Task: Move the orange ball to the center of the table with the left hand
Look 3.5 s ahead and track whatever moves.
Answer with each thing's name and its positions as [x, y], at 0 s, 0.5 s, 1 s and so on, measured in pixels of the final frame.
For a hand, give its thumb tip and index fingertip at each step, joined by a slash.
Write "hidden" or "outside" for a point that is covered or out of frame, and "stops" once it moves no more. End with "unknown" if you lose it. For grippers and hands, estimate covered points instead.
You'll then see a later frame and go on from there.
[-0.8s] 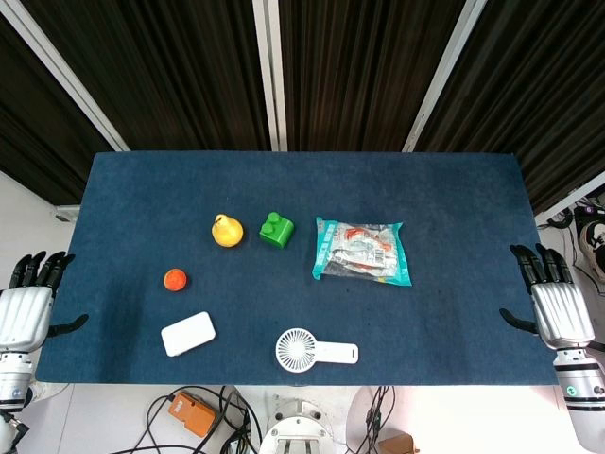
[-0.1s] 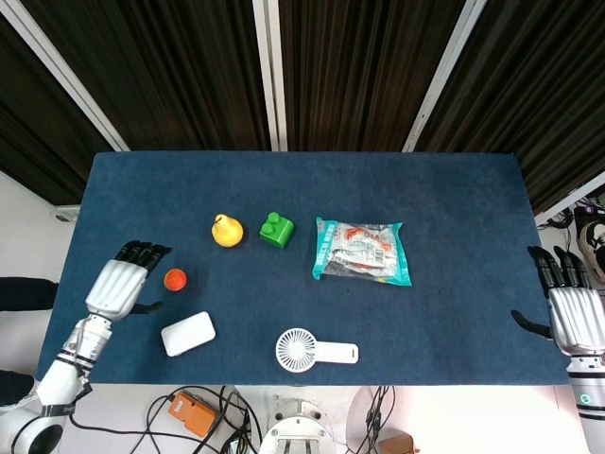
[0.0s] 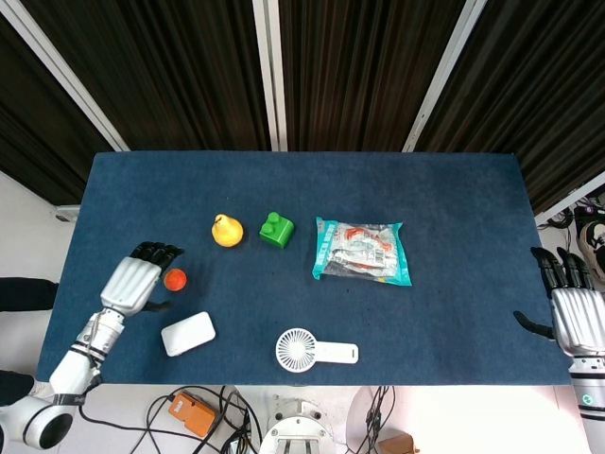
orange ball: [175, 279] [176, 278] [203, 276] [253, 284] [290, 295] [306, 301] hidden [296, 293]
left robot hand: [171, 304]/[183, 251] [176, 298]/[185, 261] [204, 293]/[214, 264] [252, 300]/[266, 272] [286, 309]/[303, 284] [302, 315]/[324, 288] [300, 317]/[333, 280] [244, 286]/[264, 239]

